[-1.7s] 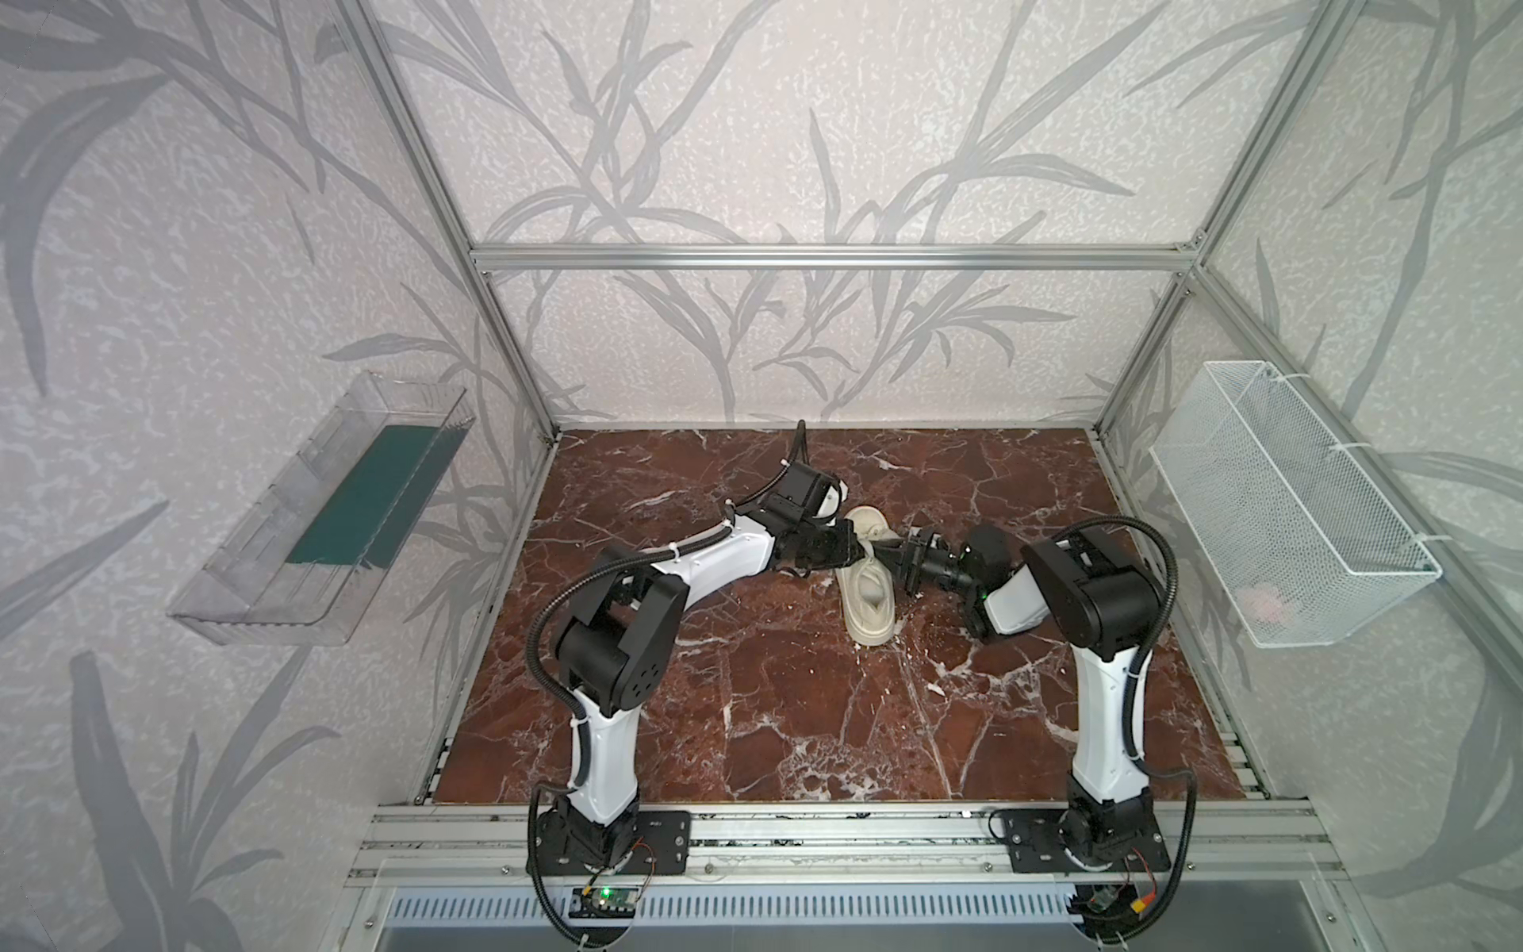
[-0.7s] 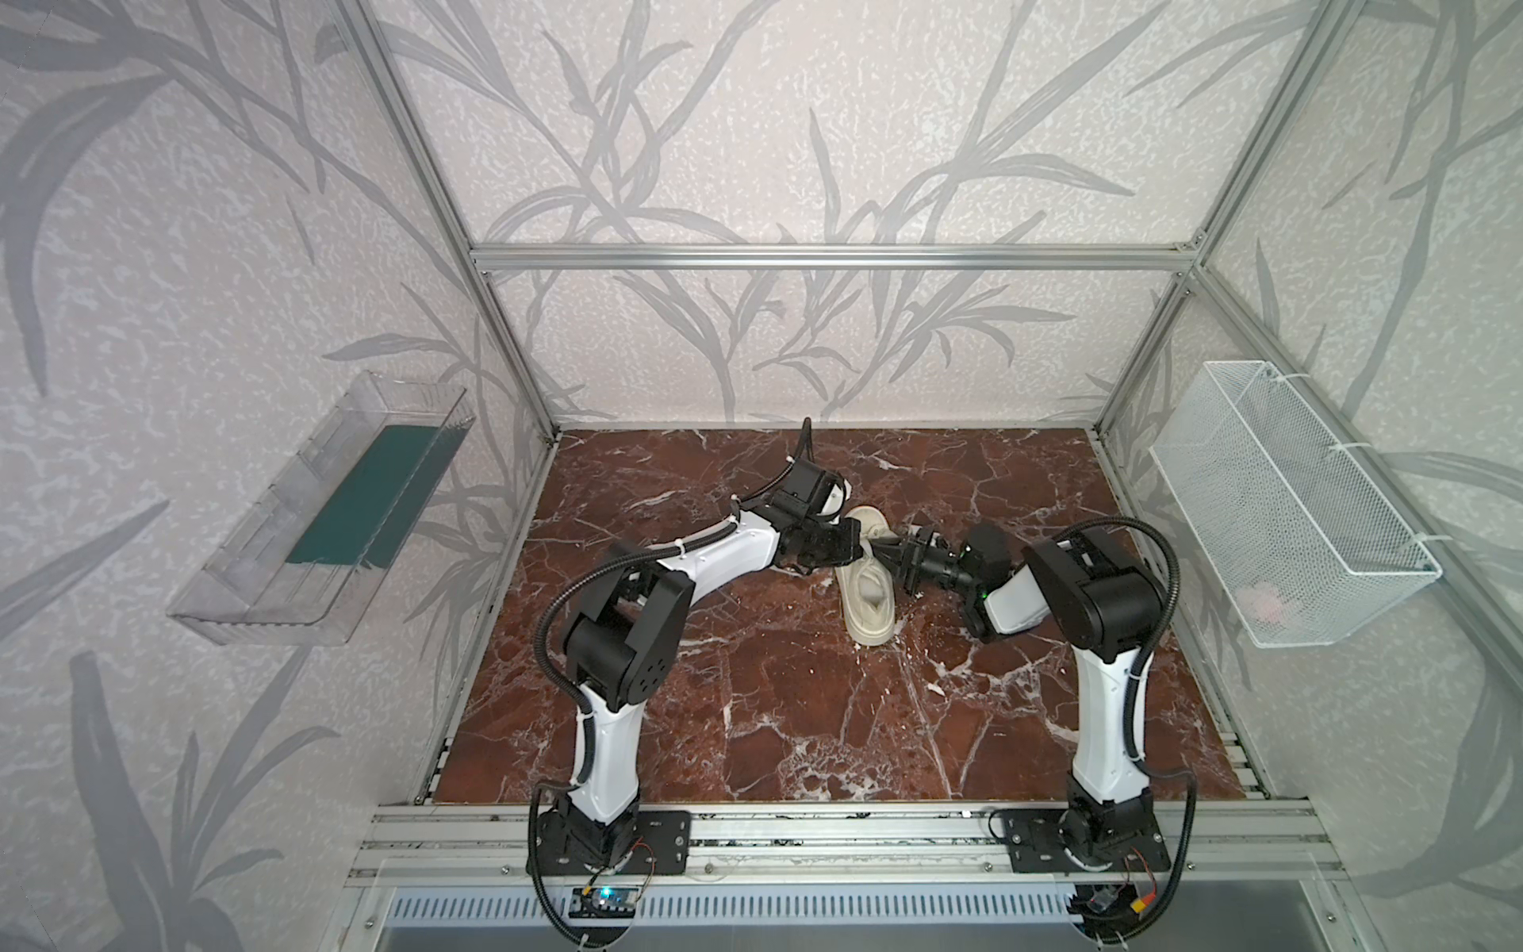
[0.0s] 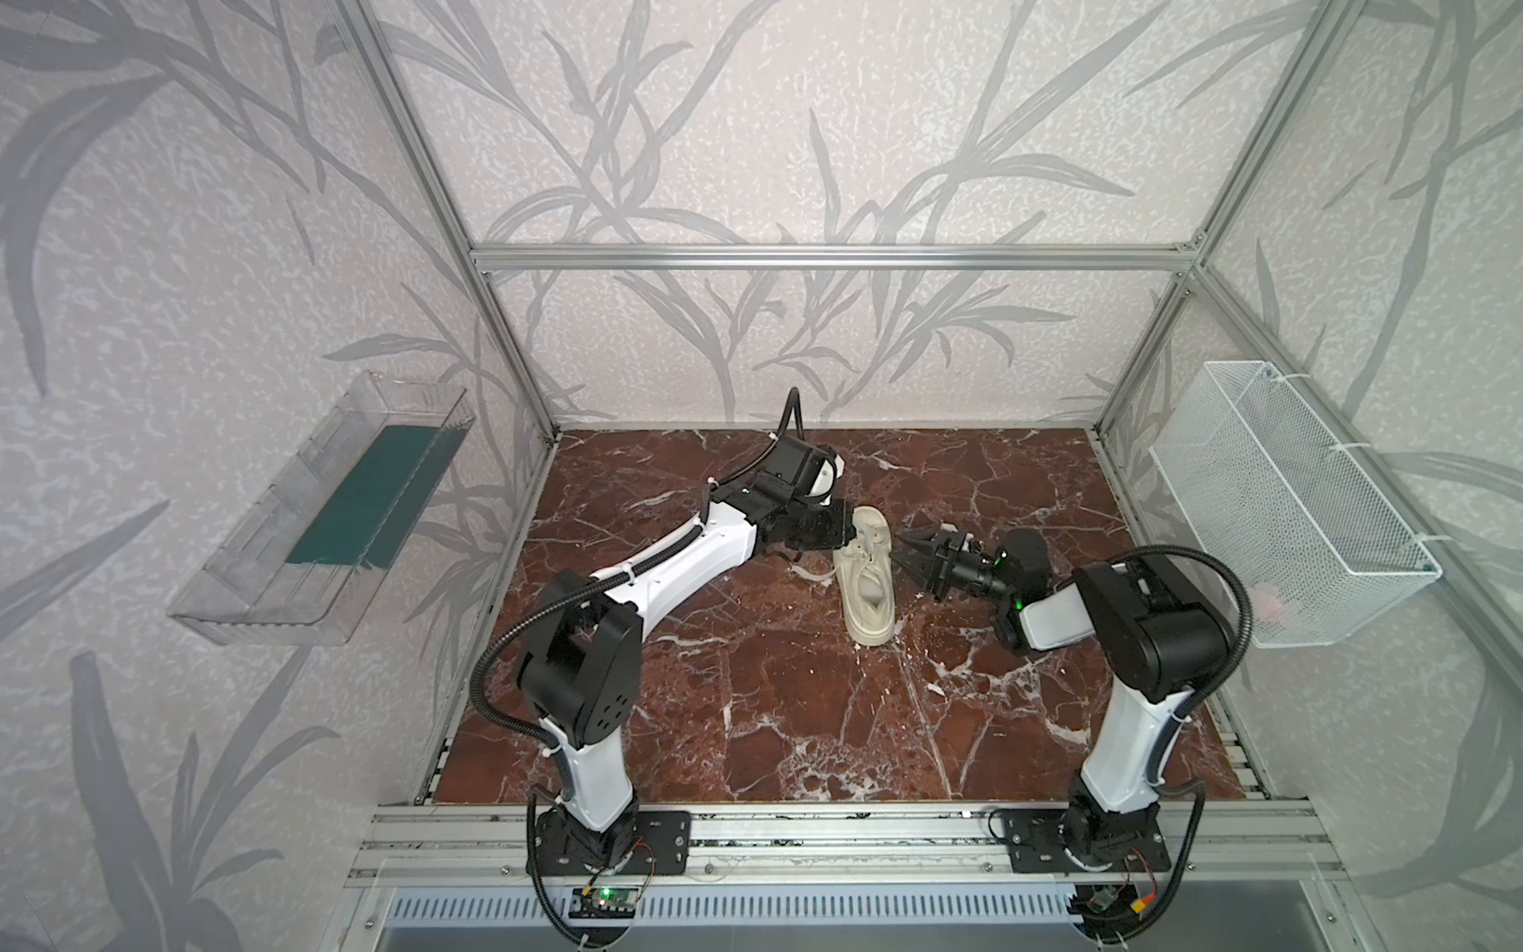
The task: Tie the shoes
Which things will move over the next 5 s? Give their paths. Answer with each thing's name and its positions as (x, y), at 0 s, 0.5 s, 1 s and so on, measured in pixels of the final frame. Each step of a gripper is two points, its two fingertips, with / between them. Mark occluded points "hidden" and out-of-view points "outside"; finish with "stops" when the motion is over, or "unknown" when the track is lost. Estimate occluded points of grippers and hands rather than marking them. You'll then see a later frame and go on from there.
white shoelace: (866, 550) (865, 547) (864, 545) (864, 545) (864, 545) (866, 545) (866, 545) (866, 545) (866, 543) (876, 538) (897, 547)
robot's left gripper: (861, 533)/(861, 533) (871, 520)/(871, 520) (876, 510)/(876, 510) (873, 512)/(873, 512) (840, 520)/(857, 518) (804, 561)/(822, 572) (818, 565)/(833, 585) (836, 561)/(848, 575) (845, 562)/(846, 562) (823, 544)/(823, 544) (798, 543)/(798, 544)
robot's right gripper: (896, 534)/(891, 552) (914, 515)/(929, 518) (893, 549)/(912, 536) (860, 520)/(870, 511) (863, 511)/(864, 510) (866, 510)/(867, 509) (870, 510)/(872, 509) (870, 505)/(871, 504) (875, 503)/(876, 502) (941, 502)/(943, 501) (1037, 534)/(1038, 535)

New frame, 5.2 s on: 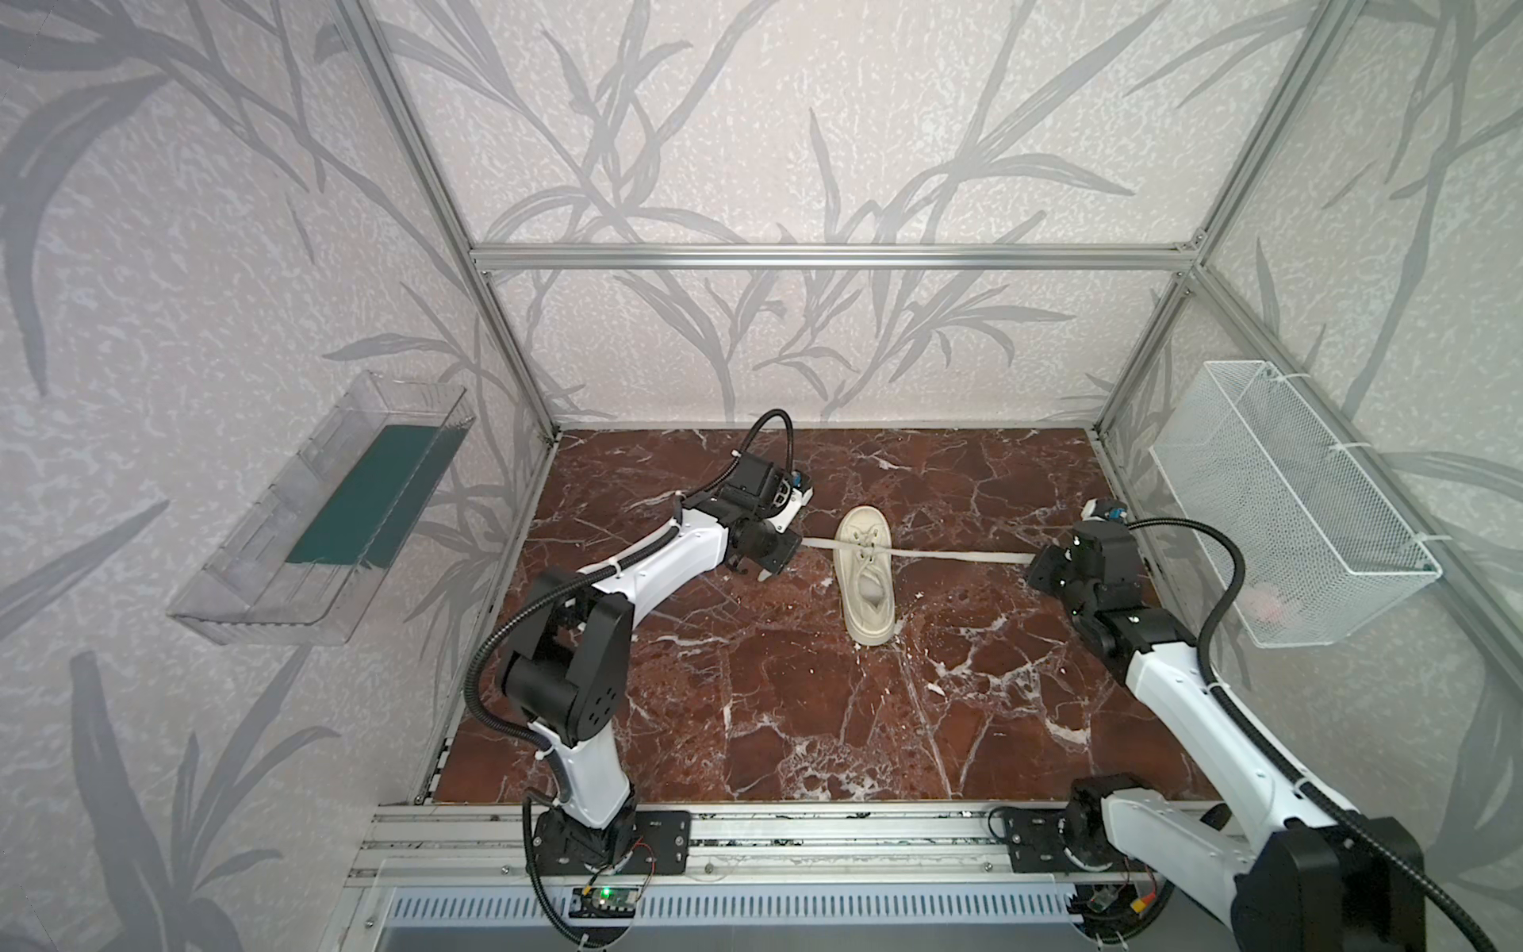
white shoelace: (902, 555) (895, 563) (891, 568) (891, 579) (892, 585) (900, 584) (890, 590) (885, 592) (873, 588) (851, 584) (839, 583)
robot's left gripper: (787, 545)/(787, 545) (760, 541)/(760, 541) (743, 534)/(743, 534) (738, 542)/(738, 542) (738, 547)/(738, 547) (768, 567)/(768, 567) (762, 630)/(762, 630) (750, 640)/(762, 644) (730, 609)/(758, 617) (735, 610)/(762, 618) (738, 631)/(764, 638)
robot's right gripper: (1053, 553)/(1055, 554) (1076, 598)/(1078, 599) (1081, 623)/(1083, 625) (1091, 637)/(1092, 638) (1093, 646)/(1094, 648) (1077, 604)/(1079, 606) (1062, 571)/(1063, 572) (1059, 575)/(1061, 576) (998, 522)/(1000, 523) (891, 510)/(893, 510) (814, 528)/(815, 528)

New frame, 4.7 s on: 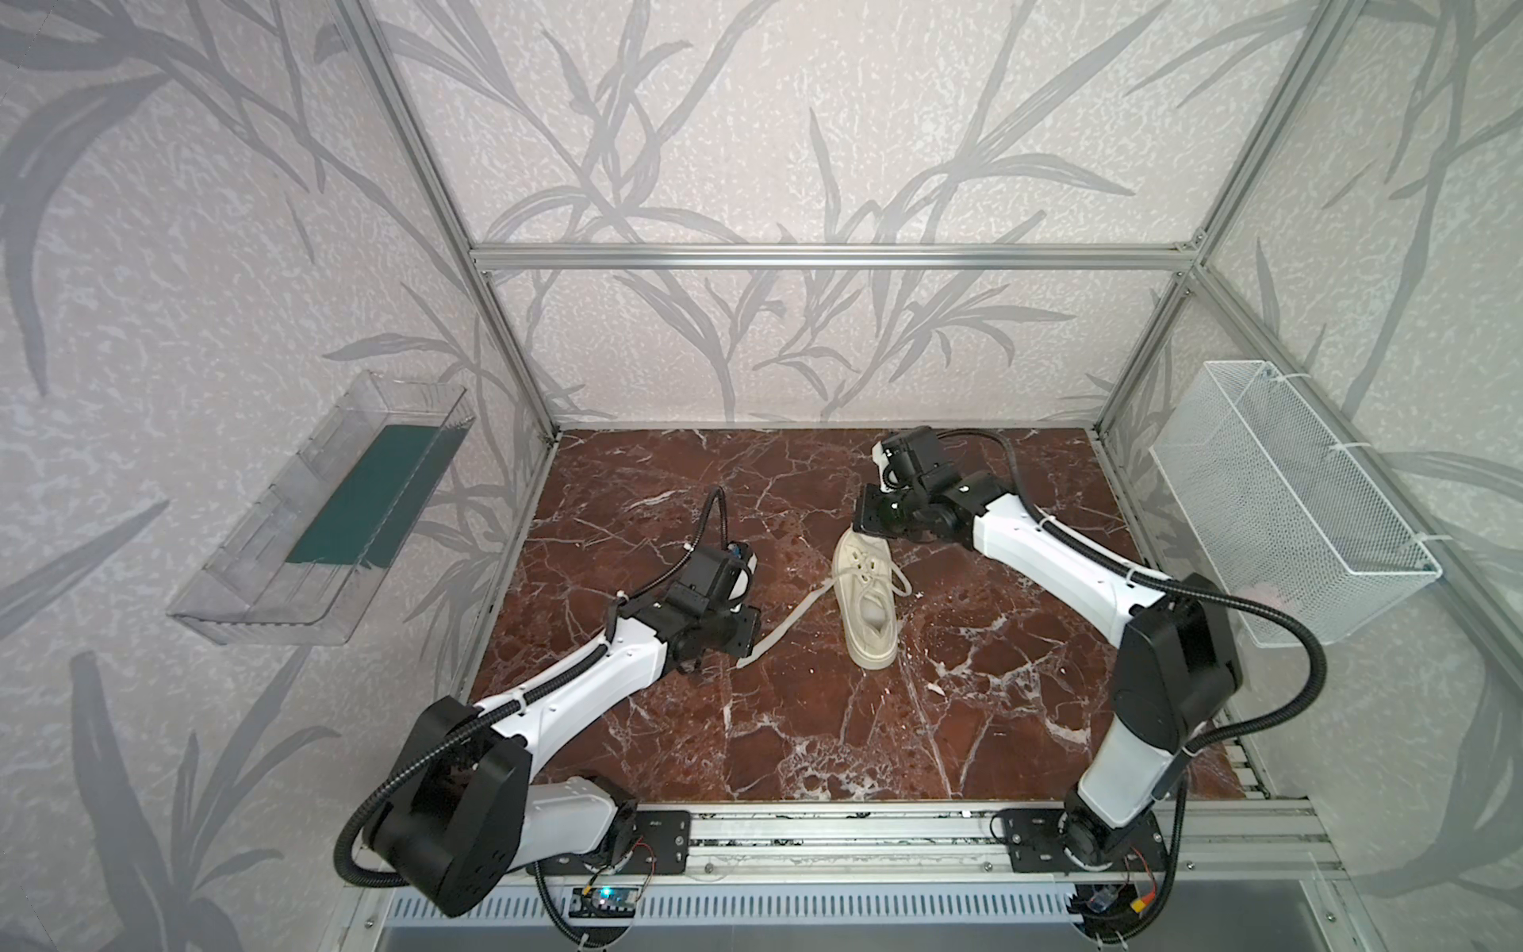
robot's left gripper: (736, 621)/(763, 628) (738, 632)/(764, 639) (738, 629)/(765, 636) (739, 627)/(765, 635) (742, 624)/(768, 631) (766, 615)/(790, 623) (802, 594)/(823, 602) (814, 589)/(834, 599) (826, 596)/(826, 596) (836, 570)/(836, 570) (864, 554)/(864, 554)
robot's right gripper: (853, 518)/(855, 518) (798, 531)/(800, 532) (780, 544)/(781, 545) (770, 549)/(774, 551) (752, 543)/(789, 557) (813, 493)/(847, 511) (883, 507)/(916, 529) (903, 508)/(933, 531) (910, 510)/(940, 533) (915, 544)/(945, 566) (910, 547)/(932, 563)

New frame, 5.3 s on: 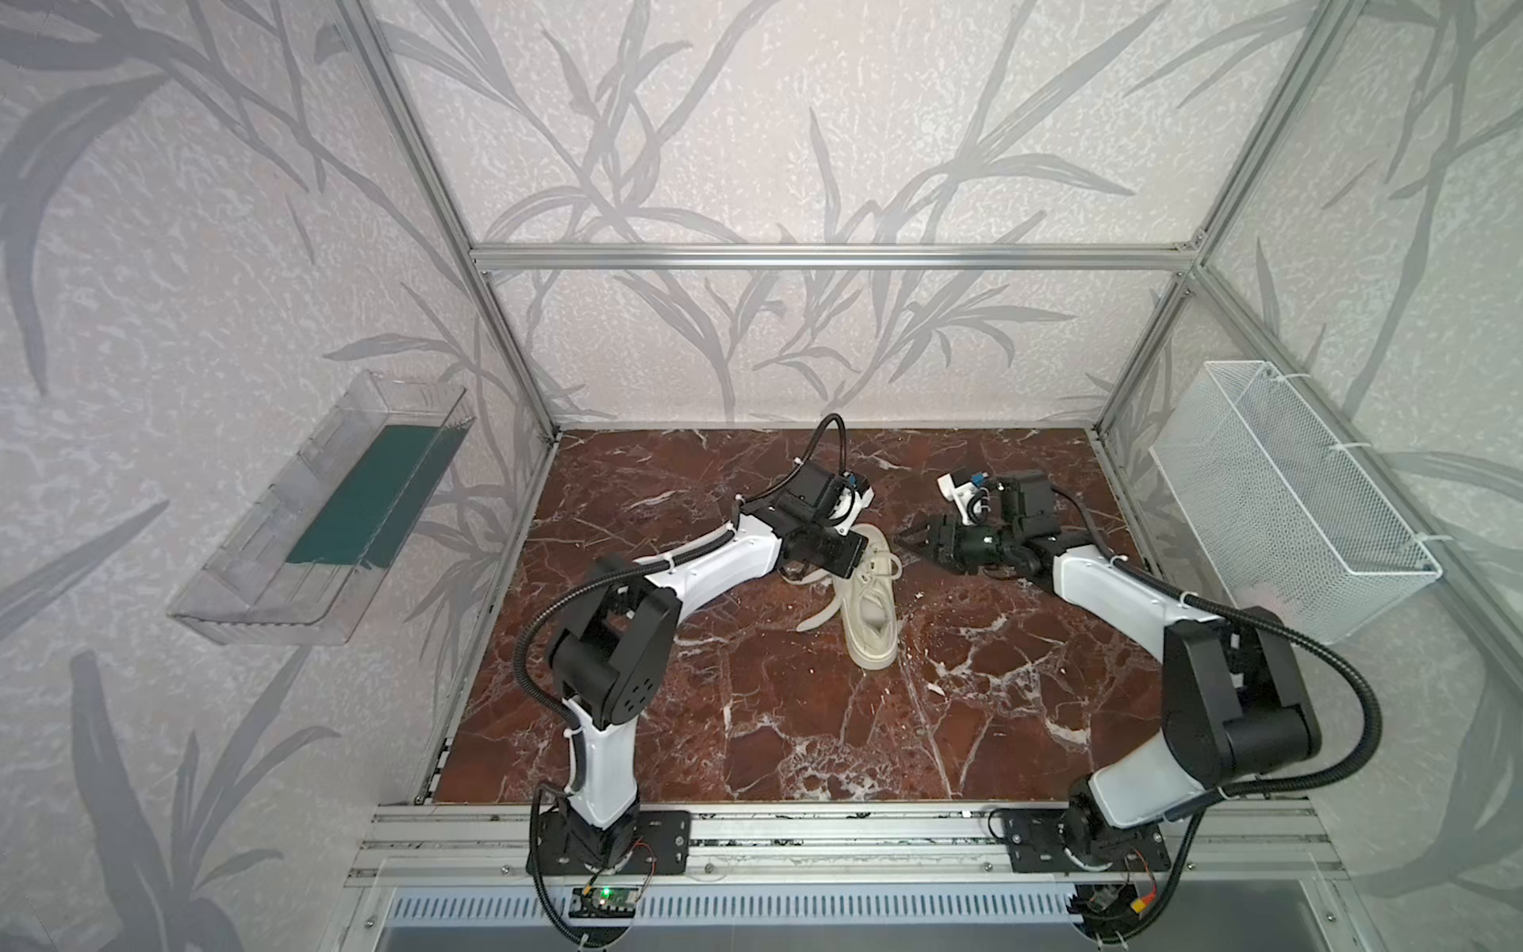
robot's left gripper: (866, 556)/(866, 557) (868, 555)/(869, 555) (864, 551)/(874, 556) (863, 555)/(867, 557) (867, 554)/(867, 554) (869, 547)/(869, 547) (874, 544)/(874, 544) (876, 542)/(876, 542) (873, 543)/(873, 543) (843, 529)/(852, 533) (847, 529)/(856, 538)
robot's right gripper: (894, 540)/(909, 550) (867, 540)/(876, 548) (868, 541)/(868, 541) (872, 538)/(873, 538) (871, 534)/(877, 540) (871, 533)/(878, 540) (870, 527)/(876, 535) (868, 531)/(873, 539) (871, 534)/(871, 535) (875, 538)/(876, 539) (876, 552)/(876, 553)

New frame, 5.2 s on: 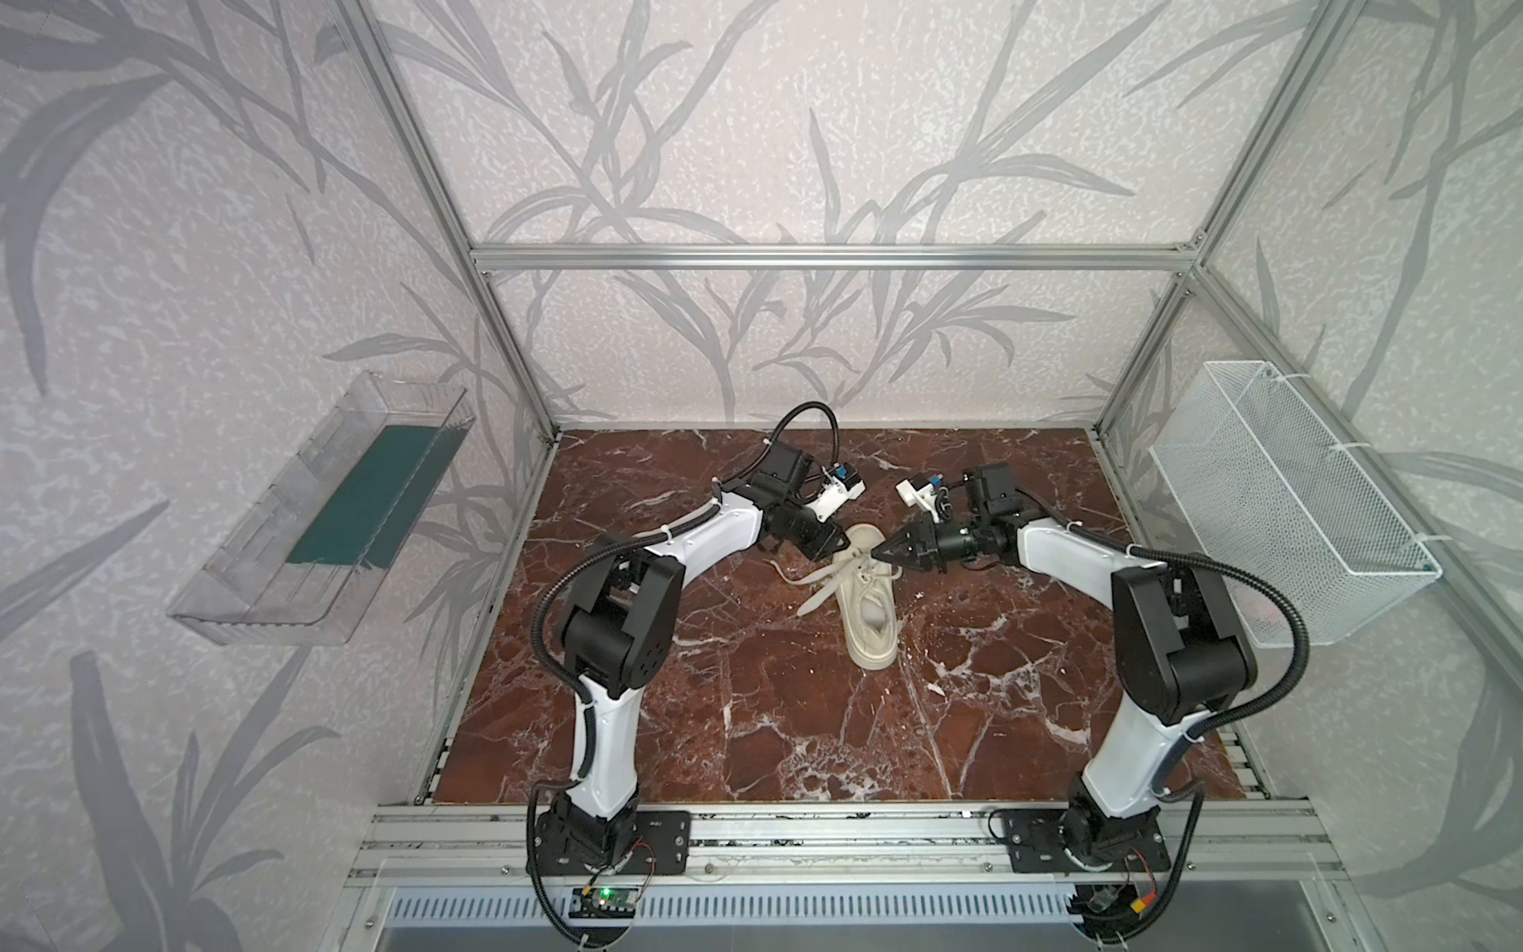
robot's left gripper: (846, 534)/(856, 544) (845, 549)/(854, 561) (846, 557)/(852, 565) (846, 561)/(846, 561) (843, 554)/(844, 554) (845, 558)/(845, 558) (850, 560)/(850, 560) (861, 560)/(861, 560) stops
robot's right gripper: (873, 554)/(873, 554) (872, 559)/(873, 560) (870, 548)/(871, 548) (875, 539)/(875, 540) (873, 534)/(873, 535) (872, 534)/(872, 535) (872, 531)/(873, 532) (876, 541)/(878, 545) (879, 524)/(888, 538) (901, 556)/(906, 564) (897, 572)/(898, 574)

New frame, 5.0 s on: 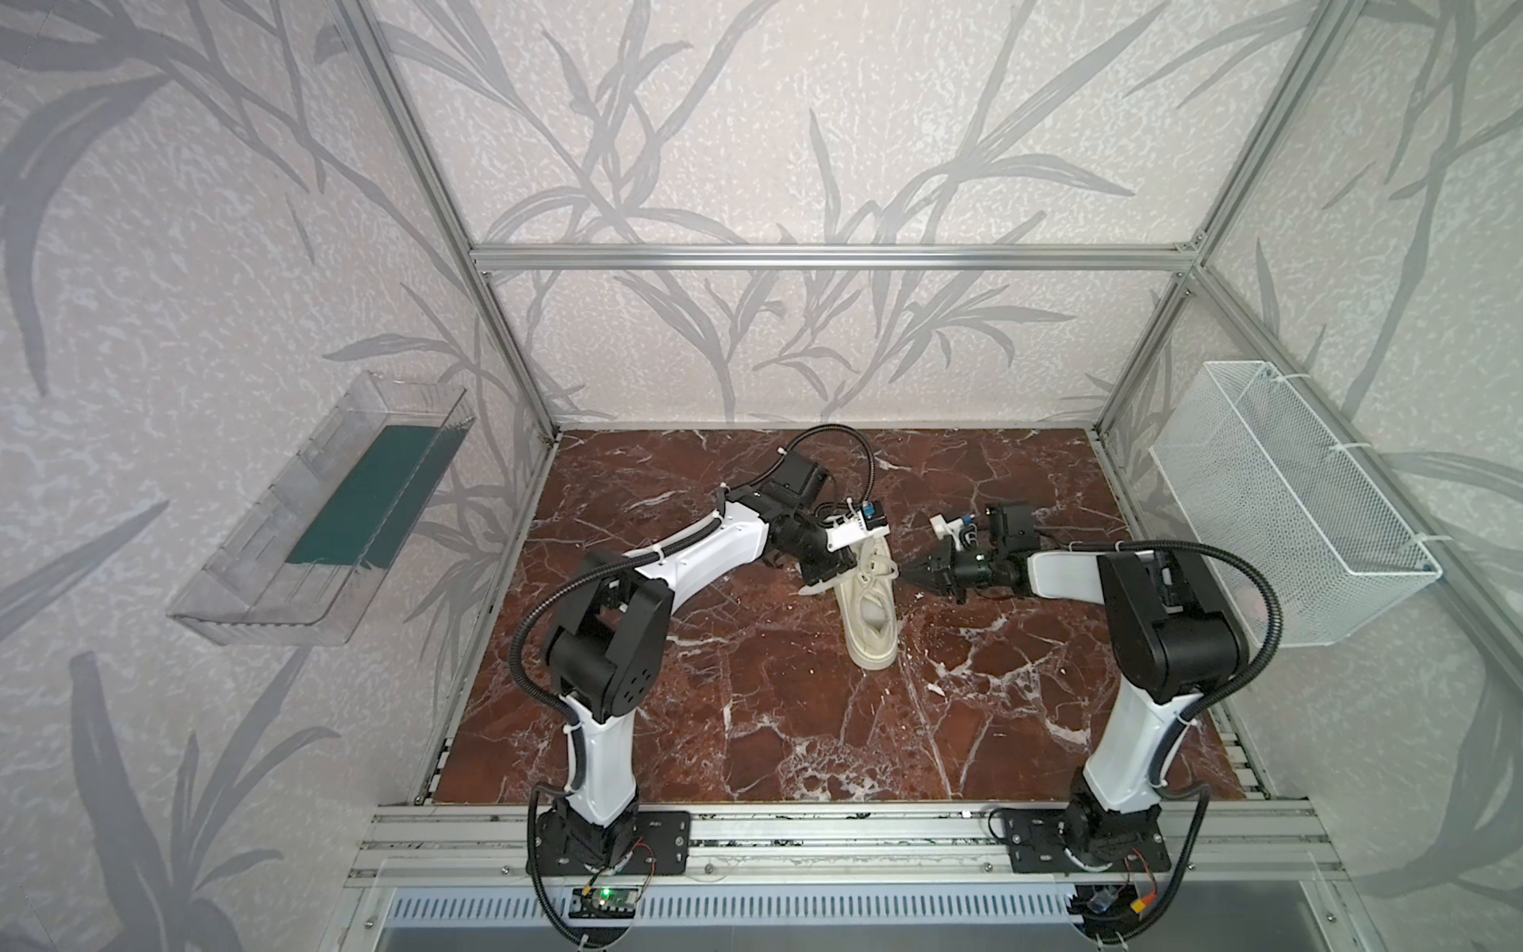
robot's left gripper: (862, 566)/(862, 566) (863, 565)/(863, 565) (871, 561)/(871, 561) (874, 562)/(874, 562) (873, 560)/(873, 560) (871, 552)/(871, 552) (869, 557)/(869, 557) (857, 545)/(867, 556) (854, 532)/(868, 545) (859, 531)/(876, 545) (869, 530)/(887, 543)
robot's right gripper: (895, 573)/(896, 575) (877, 566)/(878, 568) (869, 561)/(869, 565) (866, 558)/(867, 564) (867, 555)/(867, 562) (862, 557)/(863, 565) (862, 562)/(862, 563) (863, 568)/(863, 569) stops

